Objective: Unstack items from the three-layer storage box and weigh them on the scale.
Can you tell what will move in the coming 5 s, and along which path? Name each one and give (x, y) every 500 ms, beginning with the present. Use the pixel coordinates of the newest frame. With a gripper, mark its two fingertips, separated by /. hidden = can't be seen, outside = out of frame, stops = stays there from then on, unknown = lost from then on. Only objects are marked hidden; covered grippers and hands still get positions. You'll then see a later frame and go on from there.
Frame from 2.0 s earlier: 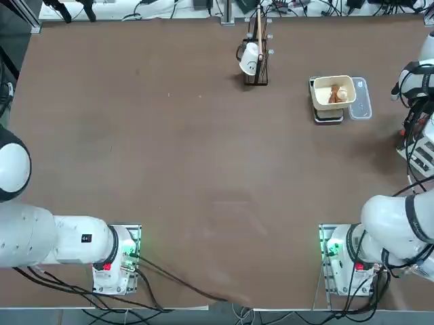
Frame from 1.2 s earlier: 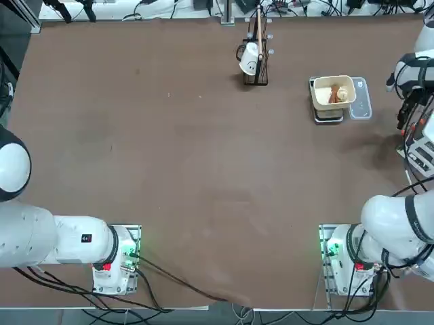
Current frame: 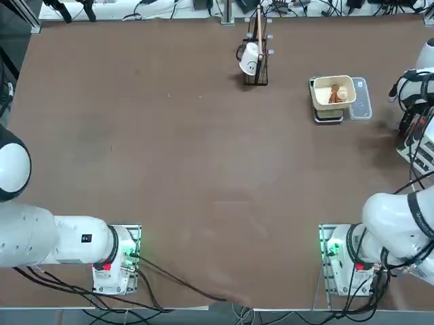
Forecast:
dark translucent drawer with red knob: (413, 142) (413, 142) (413, 142) (413, 142) (412, 142) (404, 135) (397, 129) (395, 127) stops
right gripper: (400, 135)/(403, 137) (399, 136)/(403, 137) (399, 136)/(403, 137) (399, 136)/(402, 137) (398, 135)/(402, 136) (389, 127)/(392, 128) (382, 121)/(385, 122) (380, 115)/(383, 116) (381, 112)/(384, 114) (386, 118)/(389, 119) (390, 123)/(393, 125)

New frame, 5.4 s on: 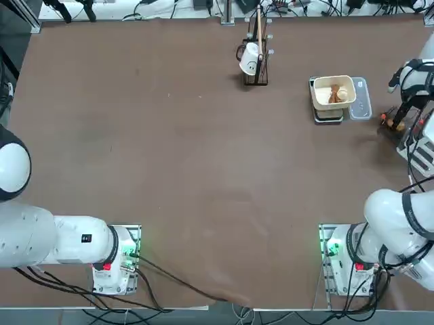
small golden bread roll: (395, 125) (397, 125) (399, 126) (401, 127) (389, 113) (377, 100) (361, 92) (341, 89) (326, 91) (320, 93) (319, 92)
right gripper: (393, 127)/(396, 129) (393, 128)/(397, 129) (394, 128)/(397, 130) (395, 129)/(398, 130) (382, 115)/(388, 116) (370, 100)/(377, 101) (357, 89)/(369, 91) (344, 80)/(361, 83) (362, 89)/(373, 88) (376, 99)/(381, 98) (374, 113)/(377, 113)

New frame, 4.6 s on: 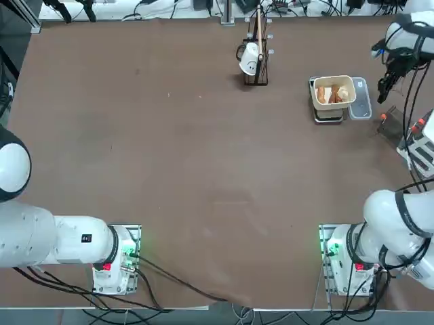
dark translucent drawer with red knob: (394, 127) (394, 127) (396, 129) (405, 136) (413, 142) stops
right gripper: (379, 102)/(382, 102) (373, 117)/(376, 117) (378, 124)/(381, 125) (388, 133)/(391, 134) (397, 140)/(400, 142) (397, 142)/(401, 144) (398, 133)/(401, 133) (389, 107)/(393, 108) (384, 78)/(394, 77) (382, 55)/(400, 56) (381, 33)/(406, 35)

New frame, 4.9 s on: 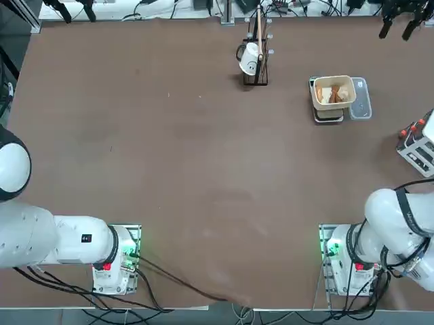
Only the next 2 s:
right gripper: (381, 37)/(405, 39) (382, 22)/(410, 23) (374, 24)/(399, 28) (369, 30)/(394, 30) (366, 34)/(391, 32)

